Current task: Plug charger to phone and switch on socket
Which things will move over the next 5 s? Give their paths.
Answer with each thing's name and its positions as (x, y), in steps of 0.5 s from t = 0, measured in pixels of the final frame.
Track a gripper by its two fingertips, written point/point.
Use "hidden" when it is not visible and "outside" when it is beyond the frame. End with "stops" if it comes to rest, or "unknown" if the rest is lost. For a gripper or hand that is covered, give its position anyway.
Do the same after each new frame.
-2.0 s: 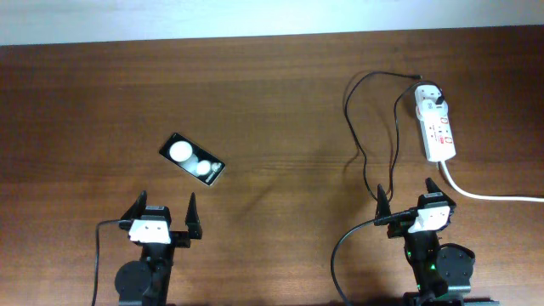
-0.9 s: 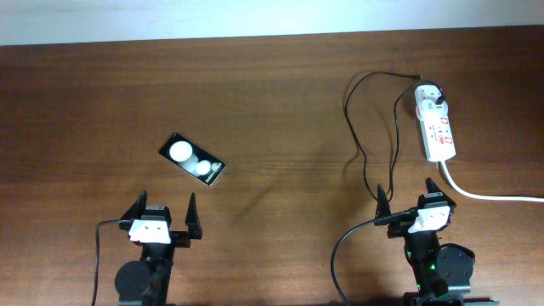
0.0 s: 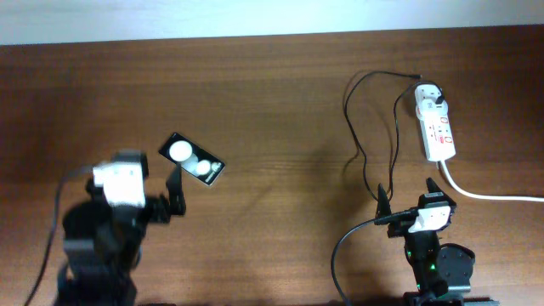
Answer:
black phone: (192, 159) (192, 159) (192, 159) (192, 160) (191, 161) (190, 169) (187, 181) (184, 194) (206, 186) (230, 176) (234, 176)
robot's left gripper: (124, 164)/(177, 166) (152, 166)/(192, 144) (163, 162)/(192, 135) (169, 157)/(199, 133) (177, 169)/(200, 150) (182, 174)/(205, 158) (136, 143)/(167, 122) (150, 193)/(180, 171) (201, 187)/(225, 167) (217, 178)/(237, 156) (218, 180)/(238, 157)
robot's right gripper: (382, 185)/(427, 180) (382, 185)/(427, 180) (382, 185)/(427, 180) (382, 185)/(427, 180) (382, 185)/(427, 180) (382, 185)/(427, 180) (382, 185)/(427, 180) (382, 185)/(427, 180) (382, 185)/(427, 180) (345, 212)/(353, 202) (228, 188)/(239, 181)

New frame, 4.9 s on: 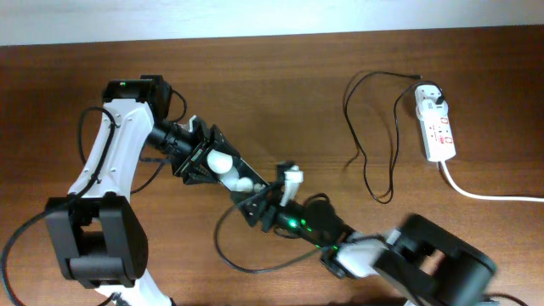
black phone: (234, 175) (237, 182) (241, 179) (245, 169) (246, 168) (248, 167) (246, 166) (241, 166) (235, 166) (233, 163) (233, 159)
robot's left gripper: (219, 179)/(239, 156) (219, 177)/(237, 156) (66, 236)/(129, 216) (188, 235)/(199, 202) (198, 227)/(201, 193) (224, 194)/(232, 164) (246, 180)/(253, 158) (236, 169)/(238, 158) (235, 164)/(235, 163) (231, 169)/(231, 169) (212, 143)/(212, 142)
robot's right gripper: (236, 196)/(250, 186) (235, 177)/(235, 177) (264, 141)/(264, 141) (277, 132)/(277, 132) (280, 139)/(280, 139) (268, 154)/(268, 154) (273, 151)/(273, 151) (258, 151)/(259, 151) (251, 163)/(255, 177) (282, 188)/(301, 220) (291, 195)/(317, 223)

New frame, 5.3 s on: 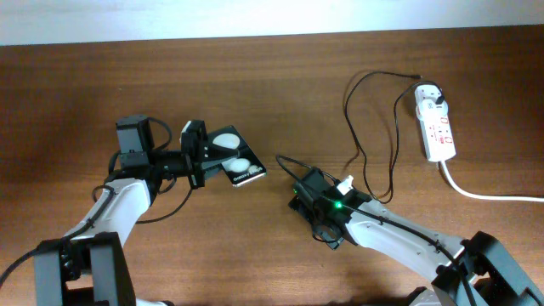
black charger cable: (384, 127) (384, 127) (384, 127) (384, 127) (384, 127) (384, 127) (380, 138) (372, 161) (372, 158) stops
robot's right gripper: (300, 203)/(327, 231) (300, 204)/(328, 232) (295, 197)/(324, 222) (343, 152)/(376, 179) (347, 87)/(379, 105) (347, 80)/(365, 94) (329, 136)/(330, 136) (293, 185)/(320, 181) (315, 131)/(343, 140) (327, 133)/(336, 137) (323, 137)/(323, 137)

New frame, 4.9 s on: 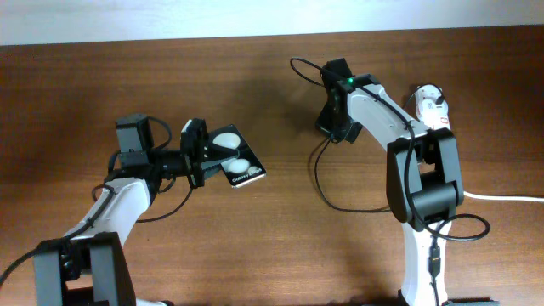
black phone: (234, 156) (235, 152) (241, 149) (247, 150) stops
black charger cable: (376, 159) (378, 165) (380, 180) (382, 189) (380, 194) (375, 196) (370, 197) (367, 199) stops
robot's left gripper: (237, 156)/(237, 155) (236, 150)/(236, 150) (253, 152)/(253, 152) stops
robot's right gripper: (332, 135)/(332, 135) (337, 126)/(337, 126) (312, 182)/(312, 182) (353, 199)/(354, 199) (289, 235)/(289, 234) (274, 222)/(275, 222) (281, 222)/(281, 222) (279, 217)/(279, 217) stops

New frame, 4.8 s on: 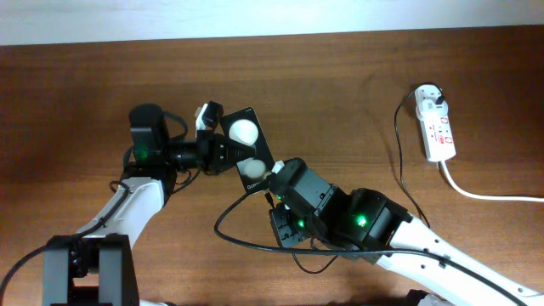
black phone: (250, 150) (248, 149) (248, 149) (248, 149) (249, 150) (258, 152) (284, 131) (293, 114) (284, 144) (289, 157) (291, 159)
black charger cable: (366, 201) (365, 199) (364, 198) (364, 198) (364, 197) (364, 199) (377, 190) (378, 180) (370, 191) (374, 196) (375, 196)
robot's left gripper: (254, 153)/(254, 153) (254, 152)/(253, 152) (253, 150)/(252, 150) (253, 152)/(253, 152) (253, 152)/(253, 152) (260, 150)/(260, 150) (282, 139)/(282, 139) (299, 99)/(299, 99) (287, 154)/(287, 154) (290, 155)/(291, 155) (288, 162)/(303, 158)
robot's right gripper: (276, 218)/(277, 218) (274, 214)/(274, 214) (273, 211)/(275, 210) (270, 211)/(281, 207) (267, 209)/(267, 209) (262, 208)/(272, 203) (366, 218)/(403, 197) (382, 210)/(426, 195) (364, 217)/(413, 201) stops

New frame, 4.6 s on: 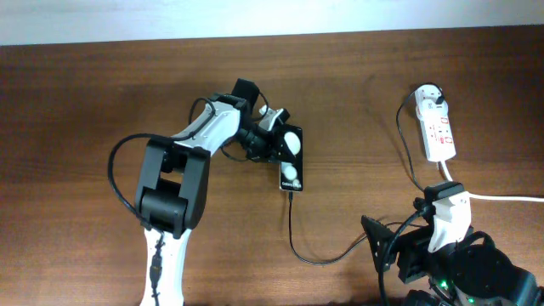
robot's left gripper: (294, 160)/(294, 160) (287, 160)/(309, 155) (275, 153)/(303, 152) (208, 152)/(246, 157) (133, 188)/(189, 195) (111, 236)/(167, 238) (70, 276)/(133, 261) (62, 298)/(126, 281) stops
robot's right gripper: (364, 218)/(413, 201) (365, 218)/(414, 201) (365, 218)/(414, 201) (365, 219)/(414, 202) (363, 217)/(412, 200) (317, 196)/(367, 181) (343, 174)/(364, 174) (459, 139)/(459, 139) (452, 119)/(452, 119) (446, 119)/(446, 119) (448, 124)/(448, 124)

